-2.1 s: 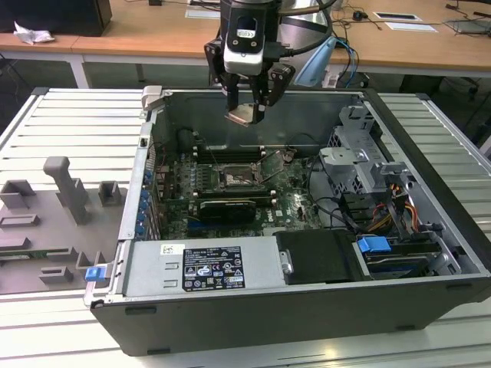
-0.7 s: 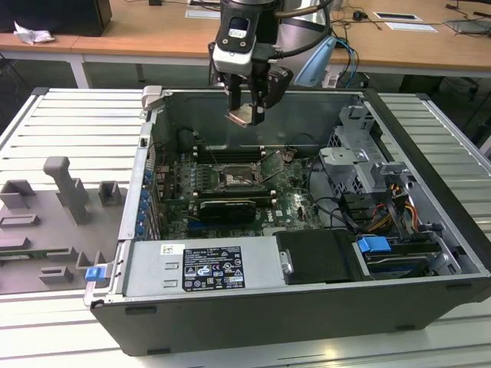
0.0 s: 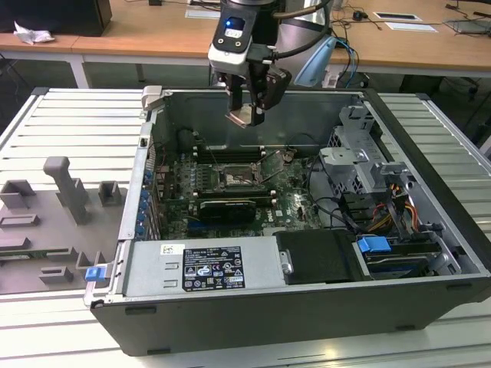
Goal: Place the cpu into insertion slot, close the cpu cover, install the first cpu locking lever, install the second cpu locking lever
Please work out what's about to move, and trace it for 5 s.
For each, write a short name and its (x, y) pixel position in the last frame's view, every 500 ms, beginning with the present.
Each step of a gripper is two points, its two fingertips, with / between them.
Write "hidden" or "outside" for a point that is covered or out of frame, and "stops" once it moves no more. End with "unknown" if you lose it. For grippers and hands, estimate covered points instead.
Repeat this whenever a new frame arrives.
silver CPU chip: (245, 115) (245, 116) (245, 117) (245, 119) (245, 120) (245, 122) (246, 124) (246, 126) (246, 128) stops
gripper: (255, 128)/(237, 116) (255, 130)/(238, 117) (254, 132)/(240, 118) (253, 134)/(241, 119) (253, 135)/(241, 120) (253, 136)/(241, 121) (253, 138)/(241, 122) (252, 139)/(242, 124) (251, 141)/(243, 125) (250, 143)/(244, 127) (249, 145)/(245, 129)

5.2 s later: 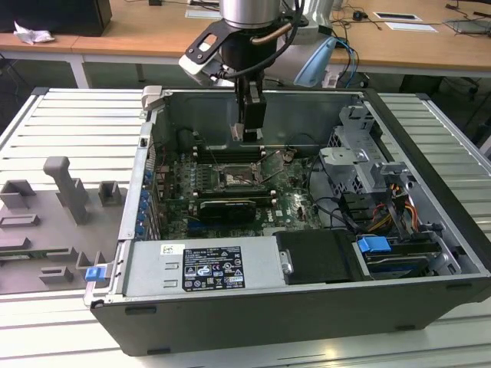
silver CPU chip: (246, 133) (246, 134) (246, 135) (246, 137) (246, 138) (246, 140) (246, 142) (246, 143) (246, 145) stops
gripper: (249, 145)/(245, 129) (249, 146)/(245, 130) (249, 148)/(245, 131) (249, 149)/(245, 133) (249, 151)/(245, 134) (248, 153)/(245, 136) (248, 154)/(245, 138) (248, 156)/(244, 139) (248, 157)/(244, 141) stops

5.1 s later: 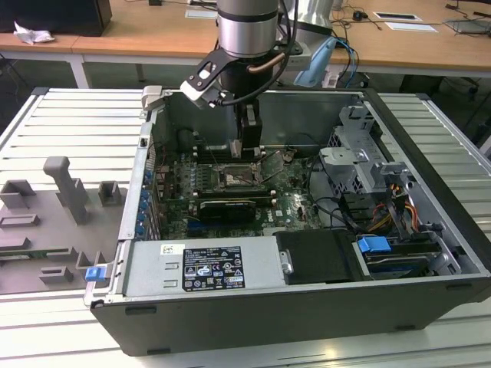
silver CPU chip: (245, 149) (245, 150) (245, 152) (245, 154) (245, 155) (244, 157) (244, 158) (244, 159) (244, 161) stops
gripper: (247, 161)/(244, 145) (247, 163)/(244, 147) (247, 164)/(244, 148) (247, 166)/(244, 150) (247, 168)/(243, 152) (246, 169)/(243, 153) (246, 171)/(243, 154) (246, 173)/(243, 156) stops

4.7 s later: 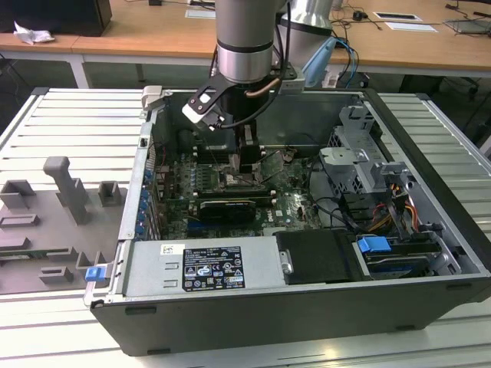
silver CPU chip: (244, 163) (244, 164) (244, 165) (243, 166) (243, 168) (242, 170) (240, 171) (240, 171) (240, 172) stops
gripper: (245, 175)/(243, 159) (245, 176)/(242, 160) (245, 177)/(242, 161) (245, 178)/(242, 163) (244, 179)/(241, 163) (242, 181)/(239, 165) (241, 182)/(239, 166) stops

